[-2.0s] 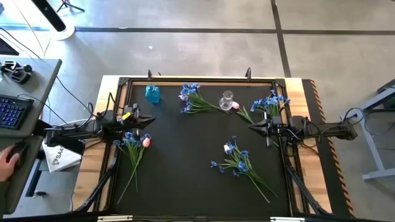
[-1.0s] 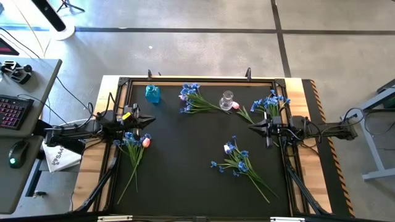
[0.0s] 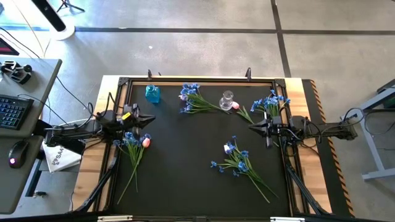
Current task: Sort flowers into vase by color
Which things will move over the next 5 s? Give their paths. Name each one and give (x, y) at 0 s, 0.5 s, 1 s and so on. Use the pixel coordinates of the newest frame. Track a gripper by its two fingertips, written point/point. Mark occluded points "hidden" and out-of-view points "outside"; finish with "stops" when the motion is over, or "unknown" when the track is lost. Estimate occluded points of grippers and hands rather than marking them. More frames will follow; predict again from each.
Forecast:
pink tulip: (136, 167) (136, 167) (136, 167) (136, 167) (136, 166) (135, 167) (140, 152) (155, 112) (151, 80) (145, 69) (145, 70)
left gripper: (156, 117)/(156, 118) (155, 117)/(156, 120) (160, 135)/(167, 142) (137, 150)/(149, 155) (137, 153)/(143, 155) (141, 154)/(143, 155) (147, 140)/(149, 141) (157, 104)/(159, 106) (152, 77)/(153, 79) (144, 67)/(145, 69) (144, 68)/(145, 70)

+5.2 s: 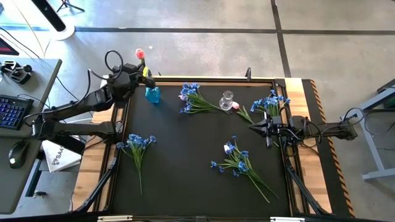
blue flower bunch: (242, 165) (242, 165) (242, 165) (242, 165) (242, 165) (242, 165) (242, 165) (242, 165) (242, 165) (241, 165) (242, 151)
left gripper: (145, 70)/(146, 72) (147, 73)/(149, 75) (136, 63)/(143, 67) (160, 89)/(164, 94) (184, 115)/(186, 121) (202, 135)/(204, 141) (202, 133)/(205, 139) (202, 138)/(204, 144) stops
right gripper: (248, 126)/(248, 128) (248, 126)/(248, 128) (248, 126)/(248, 128) (248, 126)/(248, 128) (248, 126)/(248, 128) (249, 127)/(249, 129) (252, 134)/(251, 138) (252, 136)/(245, 148) (249, 151)/(240, 162) (248, 163)/(242, 168) (246, 154)/(245, 156)

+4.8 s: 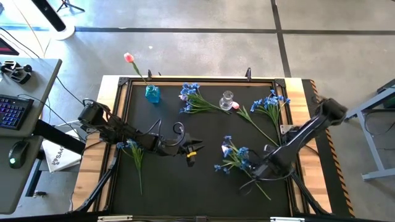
blue flower bunch: (241, 163) (243, 131) (246, 100) (249, 72) (238, 74) (232, 78) stops
pink tulip: (252, 122) (252, 122) (252, 122) (252, 122) (252, 122) (252, 122) (252, 122) (252, 123) (252, 123) (247, 131) (243, 139)
left gripper: (202, 141)/(204, 146) (198, 138)/(200, 144) (194, 136)/(195, 142) (190, 134)/(192, 140) (190, 133)/(193, 138) (190, 133)/(193, 138) (191, 134)/(193, 139) (191, 135)/(194, 140) (191, 136)/(194, 141) (191, 136)/(194, 141) (193, 138)/(195, 144)
right gripper: (246, 166)/(245, 168) (245, 137)/(244, 139) (244, 109)/(243, 110) (244, 84)/(243, 86) (233, 84)/(232, 86) (231, 86)/(230, 89) (236, 95)/(233, 98) (240, 103)/(237, 107) (245, 112)/(240, 117) (241, 123)/(239, 126) (232, 137)/(232, 139)

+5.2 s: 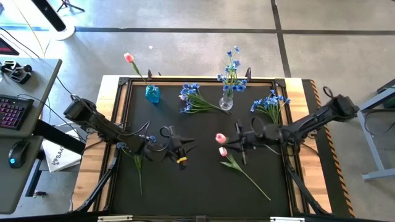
pink tulip: (242, 142) (238, 145) (234, 147) (227, 149) (201, 141) (158, 109) (138, 85) (138, 74) (144, 68) (151, 71) (155, 74)
left gripper: (194, 139)/(196, 146) (203, 142)/(204, 148) (211, 145)/(212, 150) (215, 147)/(216, 150) (199, 138)/(200, 140) (158, 105)/(159, 107) (137, 82)/(139, 83) (138, 72)/(139, 74) (143, 67)/(145, 69) (148, 70)/(152, 73) (146, 76)/(156, 81)
right gripper: (227, 143)/(227, 145) (225, 144)/(225, 146) (224, 145)/(224, 147) (223, 143)/(223, 150) (225, 141)/(226, 154) (229, 143)/(231, 158) (227, 143)/(229, 158) (226, 142)/(228, 156) (225, 141)/(227, 155) (225, 141)/(227, 155) (226, 140)/(227, 150)

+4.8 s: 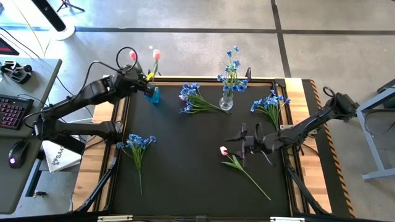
blue flower bunch: (272, 112) (272, 112) (272, 112) (272, 112) (272, 112) (269, 116) (264, 122) (258, 129) (253, 138) (232, 139) (225, 138)
left gripper: (148, 72)/(156, 75) (153, 93)/(165, 98) (169, 118)/(179, 121) (176, 125)/(183, 127) (184, 132)/(188, 133) (187, 134)/(190, 136) stops
right gripper: (224, 141)/(226, 154) (238, 134)/(235, 145) (257, 124)/(248, 136) (264, 118)/(255, 127) (271, 113)/(262, 119) (270, 115)/(263, 119) (265, 121)/(260, 124) (260, 128)/(257, 130) (254, 137)/(252, 138) (235, 140)/(233, 142) (229, 141)/(227, 142)

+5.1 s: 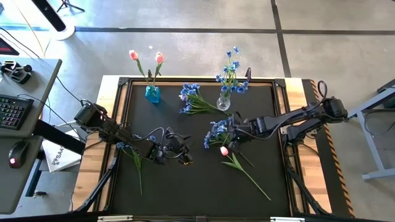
blue flower bunch: (225, 138) (224, 138) (223, 137) (227, 135) (233, 133) (234, 144) (231, 145) (234, 146) (235, 146) (235, 144) (241, 126)
left gripper: (189, 135)/(192, 136) (189, 135)/(192, 136) (189, 135)/(192, 136) (196, 136)/(198, 140) (208, 138)/(208, 146) (220, 145)/(217, 157) (229, 146)/(227, 152) (229, 147)/(229, 148) (228, 146)/(229, 148) (226, 145)/(228, 149) (216, 139)/(222, 154)
right gripper: (228, 141)/(226, 142) (227, 140)/(225, 142) (226, 139)/(224, 140) (229, 138)/(229, 140) (236, 138)/(236, 140) (235, 146)/(235, 148) (233, 146)/(233, 148) (237, 142)/(238, 153) (240, 140)/(242, 152) (238, 140)/(240, 147) (246, 128)/(246, 130)

